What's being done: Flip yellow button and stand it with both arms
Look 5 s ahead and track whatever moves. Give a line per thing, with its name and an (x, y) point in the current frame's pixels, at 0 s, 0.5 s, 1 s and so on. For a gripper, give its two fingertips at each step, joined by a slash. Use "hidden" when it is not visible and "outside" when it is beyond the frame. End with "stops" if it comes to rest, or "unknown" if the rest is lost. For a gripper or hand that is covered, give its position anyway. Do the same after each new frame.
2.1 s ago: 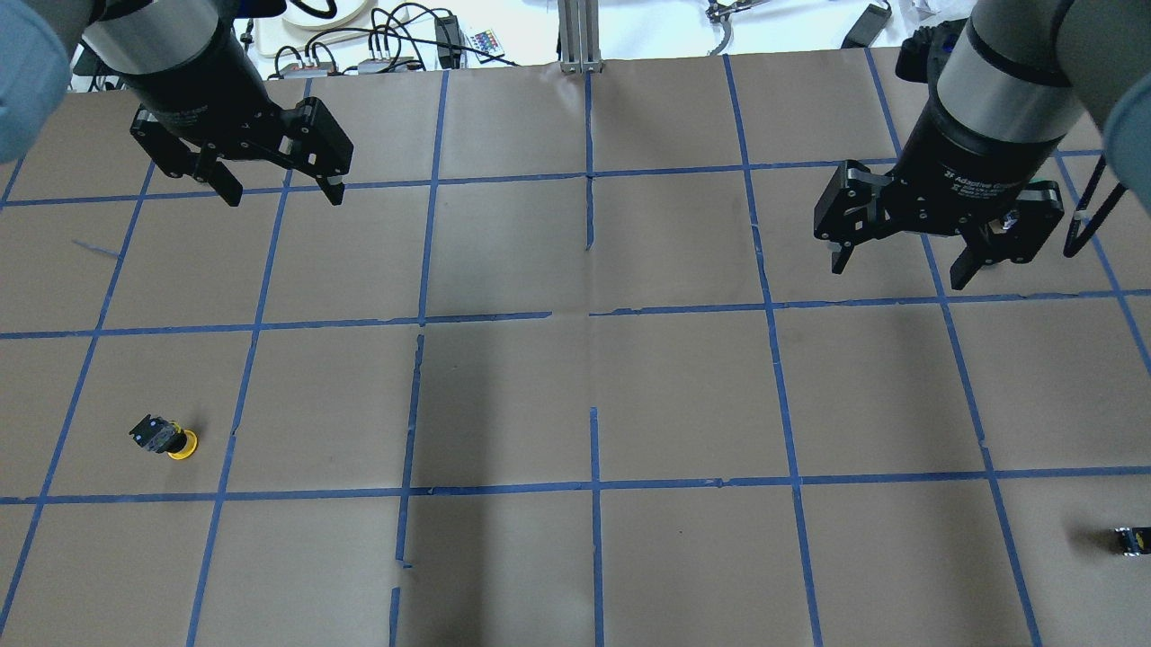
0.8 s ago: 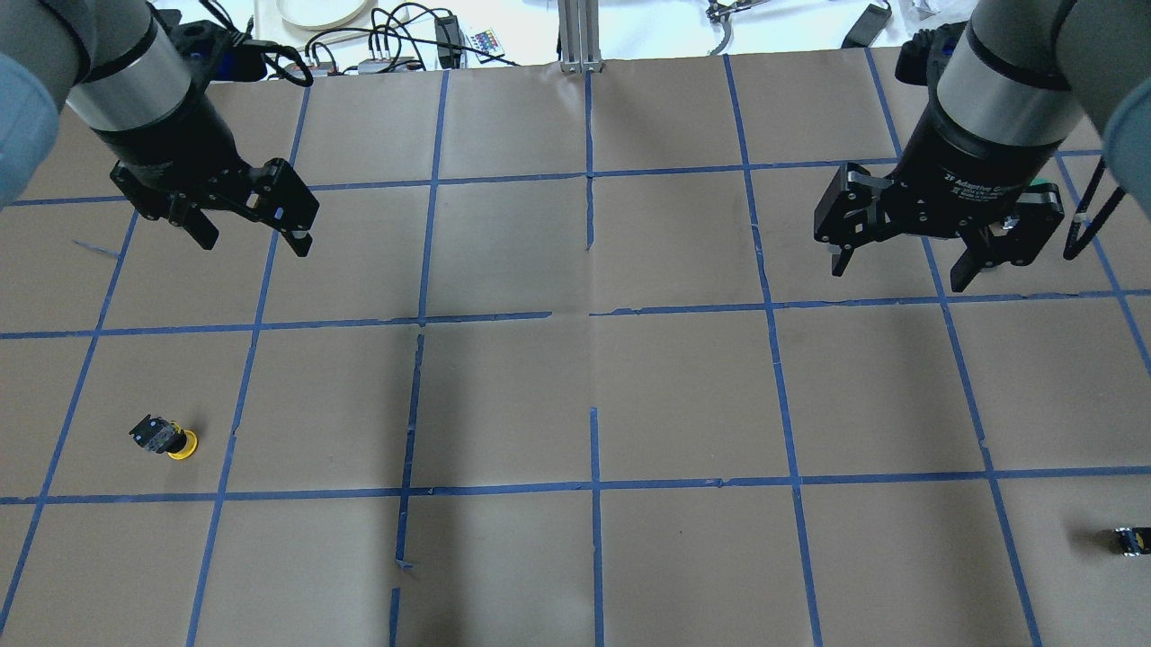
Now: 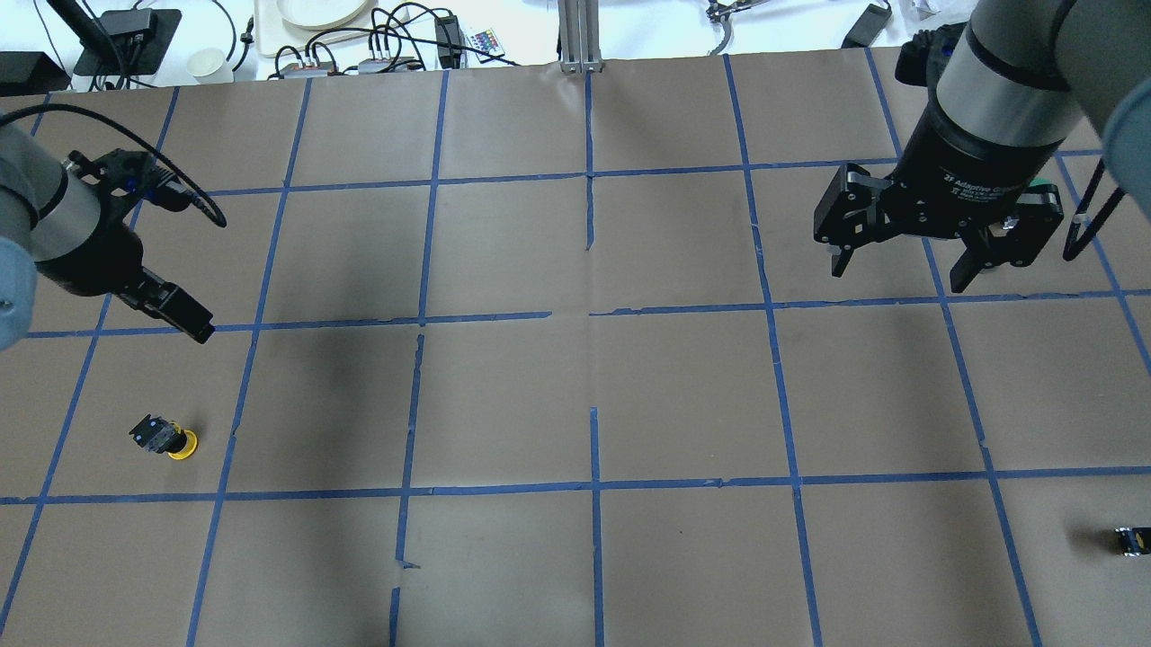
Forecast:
yellow push button: (164, 437) (164, 437) (164, 437) (164, 437) (164, 437) (164, 437) (166, 434) (209, 412) (335, 365) (462, 318) (553, 273)
robot's left gripper: (140, 302)/(202, 333) (116, 357)/(158, 397) (124, 384)/(155, 429) (140, 417)/(168, 462) (142, 417)/(170, 460) (143, 415)/(170, 454) (151, 424)/(163, 440) (168, 402)/(181, 419) (293, 374)/(305, 386) (445, 315)/(456, 312) (549, 274)/(555, 256)
robot's right gripper: (841, 270)/(950, 284) (842, 269)/(952, 283) (842, 269)/(951, 283) (842, 267)/(951, 281) (842, 267)/(952, 278) (835, 268)/(944, 281) (811, 273)/(916, 290) (814, 284)/(920, 302) (816, 283)/(923, 303) (802, 247)/(894, 307) (778, 200)/(837, 296)

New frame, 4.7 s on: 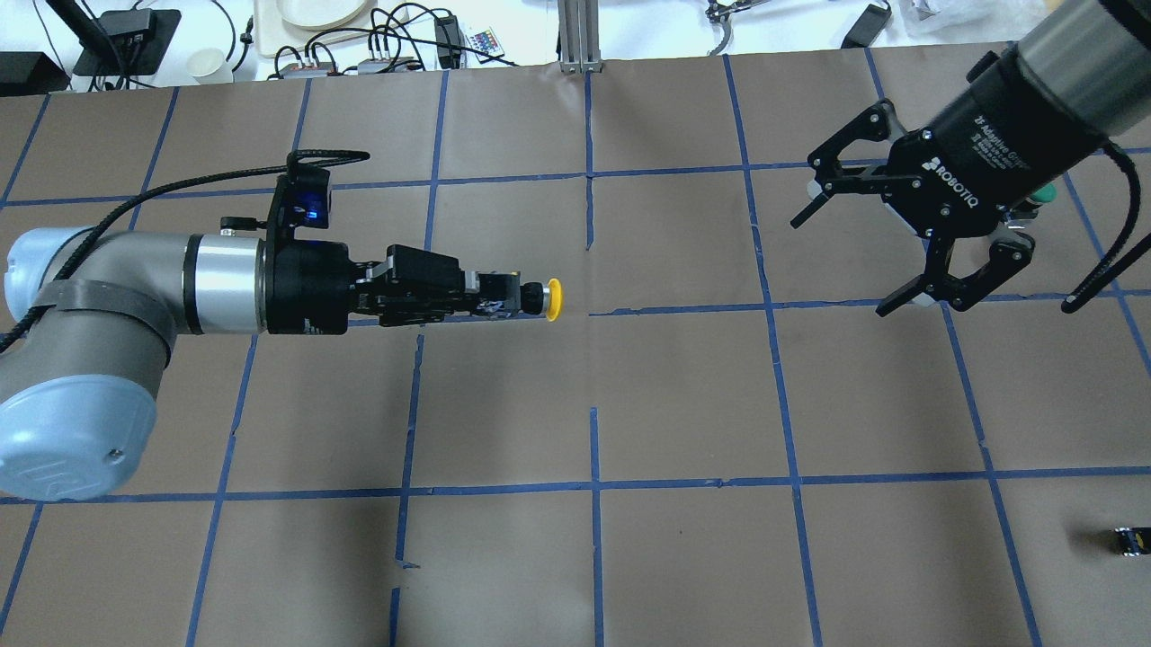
yellow push button: (518, 297) (581, 254) (609, 232) (613, 224) (613, 223) (613, 221) (613, 222) (613, 229) (613, 234) (615, 231) (644, 234)
robot's left gripper: (500, 298)/(508, 287) (575, 255)/(579, 233) (596, 244)/(598, 219) (598, 237)/(598, 211) (598, 235)/(598, 208) (598, 235)/(598, 209) (598, 236)/(599, 209) (599, 238)/(599, 212) (599, 239)/(599, 212) (596, 244)/(596, 201) (578, 260)/(576, 178)
robot's right gripper: (798, 228)/(875, 307) (748, 171)/(793, 277) (718, 123)/(740, 231) (699, 146)/(712, 247) (683, 178)/(694, 286) (669, 185)/(677, 294) (654, 183)/(661, 289) (638, 195)/(647, 299) (625, 220)/(628, 270) (627, 218)/(630, 266) (652, 215)/(657, 262)

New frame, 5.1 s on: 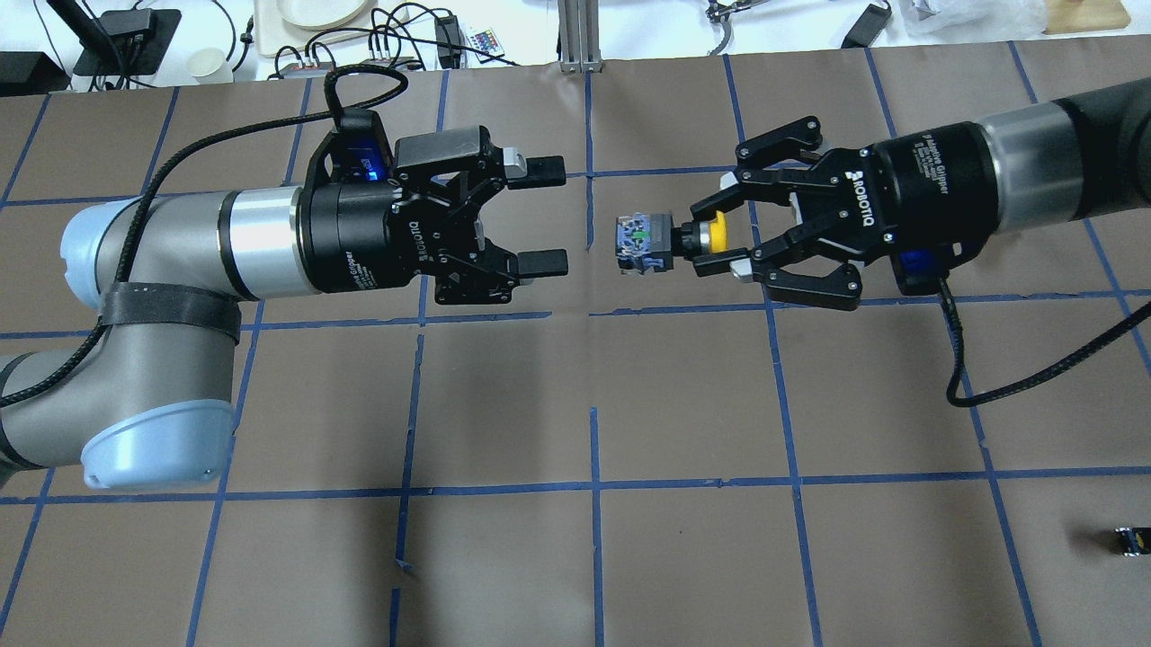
yellow push button: (671, 239) (812, 268) (971, 300) (1083, 299) (1108, 308) (1101, 308) (1089, 310) (1074, 314) (1070, 312) (1067, 315) (1065, 320)
robot's left gripper: (571, 258)/(571, 176) (506, 229)/(530, 157) (418, 265)/(471, 219) (290, 264)/(368, 235) (248, 193)/(343, 184) (247, 169)/(343, 168) (210, 202)/(308, 195) (223, 219)/(320, 213) (229, 219)/(326, 214) (232, 226)/(328, 221) (222, 219)/(320, 216)
robot's right gripper: (682, 221)/(689, 267) (812, 254)/(837, 293) (958, 292)/(999, 312) (1075, 287)/(1120, 293) (1104, 296)/(1145, 297) (1100, 303)/(1137, 301) (1088, 303)/(1122, 300) (1073, 306)/(1105, 303) (1065, 303)/(1098, 301) stops

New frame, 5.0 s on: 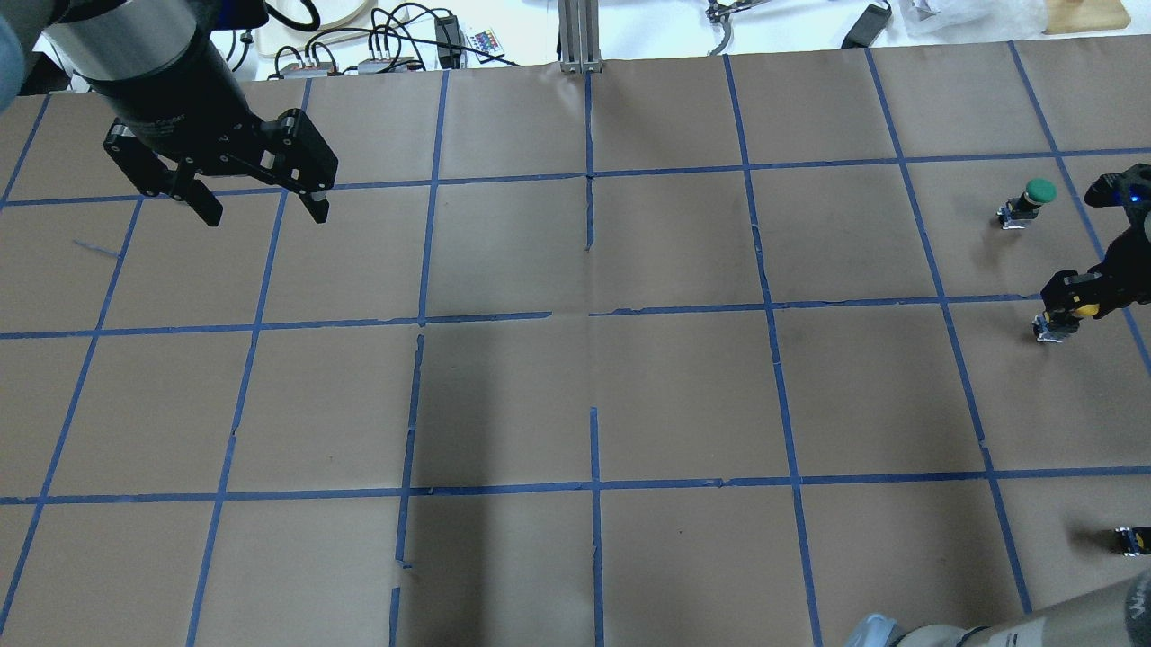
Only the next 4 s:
robot's left gripper: (222, 219)/(320, 216) (219, 212)/(318, 210) (220, 210)/(318, 207) (218, 206)/(318, 203) (217, 202)/(317, 199) (214, 193)/(314, 189) (209, 191)/(311, 188) (212, 193)/(313, 190) (219, 194)/(318, 191)
robot's right gripper: (1063, 311)/(1096, 309) (1055, 309)/(1110, 305) (1065, 303)/(1132, 299) (1084, 275)/outside (973, 264)/(1074, 268) (883, 290)/(991, 288) (850, 292)/(957, 292) stops

